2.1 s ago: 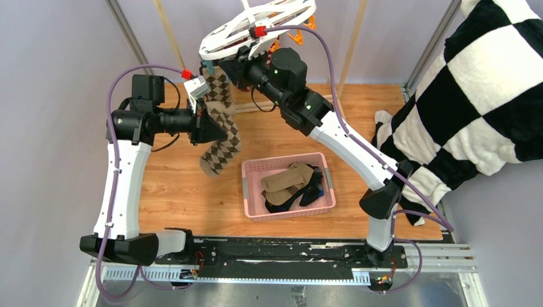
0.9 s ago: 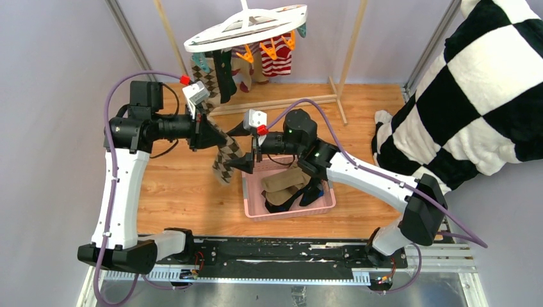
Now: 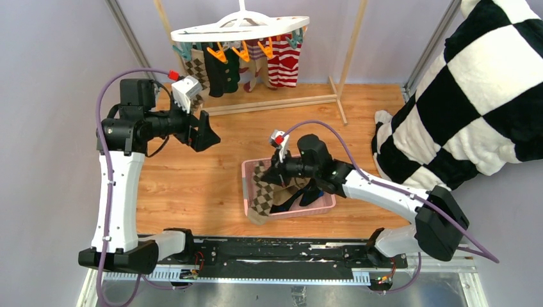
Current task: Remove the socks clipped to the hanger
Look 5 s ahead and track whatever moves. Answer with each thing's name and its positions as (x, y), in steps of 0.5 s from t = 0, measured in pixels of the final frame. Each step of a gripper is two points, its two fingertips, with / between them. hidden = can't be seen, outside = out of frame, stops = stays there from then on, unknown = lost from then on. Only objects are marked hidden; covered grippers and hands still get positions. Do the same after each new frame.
brown argyle sock: (262, 193) (271, 187) stops
brown argyle sock: (196, 79) (204, 78) (199, 76) (200, 75) (200, 75) (201, 76) (202, 74) (205, 80) (215, 93) (229, 115) (233, 121)
black sock: (216, 73) (222, 70) (221, 69) (221, 68) (221, 68) (221, 68) (221, 68) (223, 68) (222, 73) (211, 87) (210, 87)
white round clip hanger: (240, 31) (241, 30) (238, 31) (238, 31) (239, 31) (239, 31) (239, 31) (238, 31) (243, 30) (260, 28) (261, 26)
left gripper: (221, 140)/(204, 111) (214, 139)/(199, 110) (205, 135)/(189, 104) (201, 131)/(186, 101) (194, 129)/(179, 99) (194, 134)/(178, 103) (192, 138)/(175, 107) (192, 140)/(173, 110) (199, 135)/(174, 105) (214, 125)/(184, 94) (224, 121)/(195, 91)
right gripper: (260, 179)/(262, 175) (276, 175)/(279, 170) (275, 174)/(275, 156) (257, 160)/(262, 146) (230, 130)/(241, 121) (212, 103)/(224, 94) (207, 85)/(216, 80) (210, 88)/(214, 85) (219, 103)/(222, 100) (233, 128)/(235, 125) (235, 134)/(237, 131)

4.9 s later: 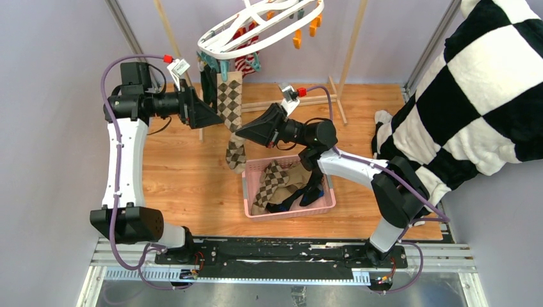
brown argyle sock: (232, 120) (235, 122) (233, 123) (230, 123) (227, 112) (236, 120) (237, 122) (232, 127) (228, 133) stops
black sock: (209, 87) (220, 89) (218, 89) (216, 88) (214, 87) (224, 91) (229, 89) (241, 93) (254, 98) (253, 108) (235, 101)
left gripper: (223, 120)/(192, 89) (227, 126)/(223, 110) (228, 123)/(223, 108) (231, 119)/(226, 111) (229, 119)/(227, 115) (241, 123)/(239, 119) (243, 124)/(240, 120) (239, 129)/(237, 125) (235, 134)/(233, 130) stops
right gripper: (235, 134)/(237, 131) (236, 137)/(238, 134) (233, 137)/(235, 134) (230, 136)/(232, 132) (237, 126)/(242, 115) (231, 97)/(238, 89) (228, 79)/(236, 70) (241, 74)/(251, 67) (255, 71)/(267, 64) (257, 87)/(271, 77) (241, 132)/(251, 106)

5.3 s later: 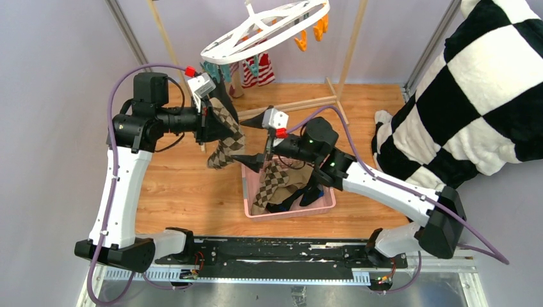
brown argyle sock: (226, 134) (235, 151) (264, 170) (286, 182) (287, 182) (289, 182) stops
black sock: (225, 97) (217, 91) (215, 87) (210, 86) (208, 84) (206, 81) (204, 78) (203, 76) (205, 77) (208, 78) (212, 79)
white round clip hanger: (265, 32) (261, 34) (256, 36) (250, 37) (248, 38) stops
left gripper: (235, 135)/(232, 131) (236, 137)/(225, 123) (224, 139)/(204, 111) (208, 139)/(188, 109) (202, 139)/(182, 110) (195, 140)/(175, 111) (189, 141)/(168, 112) (185, 142)/(164, 113) (187, 145)/(166, 116) (190, 145)/(168, 116) (195, 142)/(172, 112)
right gripper: (232, 158)/(240, 123) (235, 157)/(240, 142) (268, 167)/(271, 162) (286, 170)/(290, 164) (262, 152)/(268, 145) (237, 133)/(246, 126) (213, 115)/(224, 107) (197, 102)/(209, 94) (201, 102)/(210, 95) (209, 105)/(215, 99) (220, 110)/(223, 106)

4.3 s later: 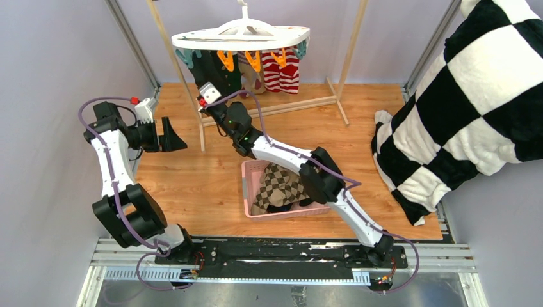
black sock: (206, 77) (210, 79) (208, 83) (211, 83) (211, 84) (208, 82) (208, 88) (215, 96) (217, 98) (231, 106) (248, 117)
white round clip hanger: (241, 38) (243, 38) (246, 37) (247, 37) (248, 37) (245, 37) (255, 33) (261, 29) stops
left gripper: (187, 147)/(166, 117) (193, 143)/(170, 114) (195, 126)/(170, 96) (198, 95)/(177, 68) (200, 83)/(182, 54) (199, 78)/(186, 58) (199, 85)/(193, 77) (211, 92)/(207, 85) (221, 96)/(194, 70) (229, 111)/(199, 82) (236, 134)/(210, 109)
right gripper: (204, 103)/(211, 96) (216, 108)/(220, 103) (227, 115)/(233, 109) (230, 122)/(247, 108) (223, 123)/(238, 114) (229, 120)/(248, 109) (213, 117)/(235, 98) (203, 118)/(225, 98) (211, 113)/(223, 99) (225, 115)/(231, 107) (240, 123)/(242, 118)

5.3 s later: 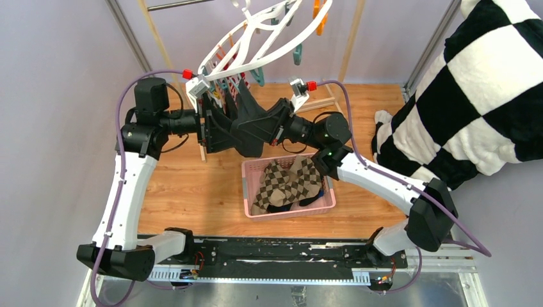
black sock: (248, 121) (241, 125) (238, 125) (237, 126) (238, 127) (237, 127) stops
white round clip hanger: (265, 36) (265, 35) (264, 36) (264, 35) (264, 34) (264, 34) (263, 34) (259, 34) (255, 34) stops
left gripper: (240, 142)/(229, 119) (238, 144)/(235, 137) (235, 145)/(233, 140) (234, 147)/(233, 142) (236, 149)/(234, 144) stops
right gripper: (238, 126)/(240, 122) (233, 129)/(247, 116) (240, 106)/(250, 95) (232, 93)/(240, 84) (217, 90)/(224, 81) (225, 92)/(232, 83) (228, 90)/(235, 82) (227, 85)/(236, 78) (226, 80)/(236, 74) (227, 83)/(240, 77) (228, 94)/(245, 85)

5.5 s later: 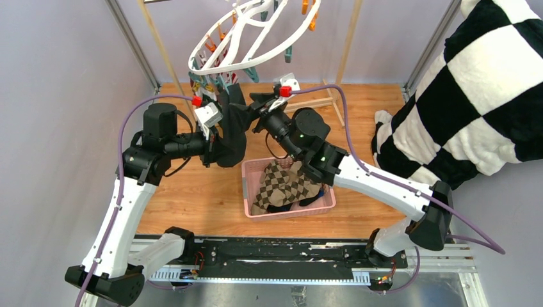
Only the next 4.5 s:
right gripper: (230, 105)/(250, 94) (227, 95)/(240, 83) (218, 92)/(229, 83) (215, 88)/(224, 80) (215, 81)/(224, 75) (222, 82)/(231, 74) (230, 82)/(238, 73) (236, 83)/(243, 73) (229, 89)/(237, 80) (224, 94)/(233, 86)

